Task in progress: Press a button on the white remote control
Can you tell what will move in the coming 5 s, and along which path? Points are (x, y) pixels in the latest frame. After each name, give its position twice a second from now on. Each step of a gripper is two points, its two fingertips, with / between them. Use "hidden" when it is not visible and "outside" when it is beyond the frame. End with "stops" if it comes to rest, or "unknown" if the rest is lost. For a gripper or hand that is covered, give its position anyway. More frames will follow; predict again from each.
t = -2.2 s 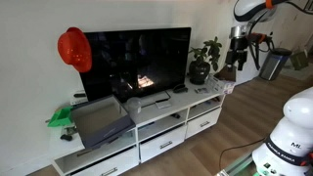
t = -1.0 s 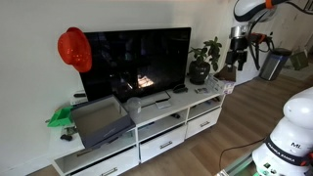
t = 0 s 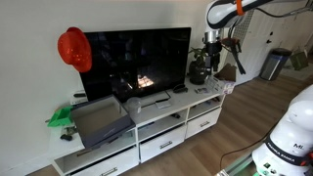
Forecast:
gripper: (216, 71)/(211, 75) (196, 76)/(189, 79) (183, 83)/(174, 85) (180, 84)/(171, 86) (178, 85)/(169, 87) (172, 92)/(164, 93) (170, 97)/(167, 98) (168, 98)/(168, 98) (166, 100)/(166, 100) stops

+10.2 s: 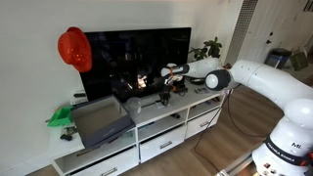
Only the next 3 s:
gripper: (164, 104)/(164, 104) (162, 103)/(162, 103) (163, 101)/(162, 102) (164, 96)/(159, 97) (168, 94)/(159, 96) (171, 98)/(161, 100) (174, 94)/(164, 97)

